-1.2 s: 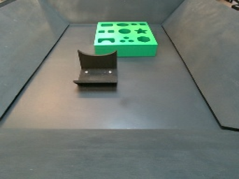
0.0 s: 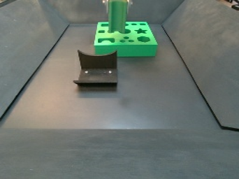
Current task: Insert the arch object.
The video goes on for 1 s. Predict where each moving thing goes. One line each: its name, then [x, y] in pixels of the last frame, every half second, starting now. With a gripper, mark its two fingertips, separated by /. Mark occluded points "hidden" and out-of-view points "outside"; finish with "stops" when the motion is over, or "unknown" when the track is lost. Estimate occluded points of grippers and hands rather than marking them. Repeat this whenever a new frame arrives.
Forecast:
green arch peg: [118, 16] [111, 25] [105, 31]
robot gripper: [108, 13]/[128, 13] [101, 22]/[121, 23] [96, 28]/[115, 29]

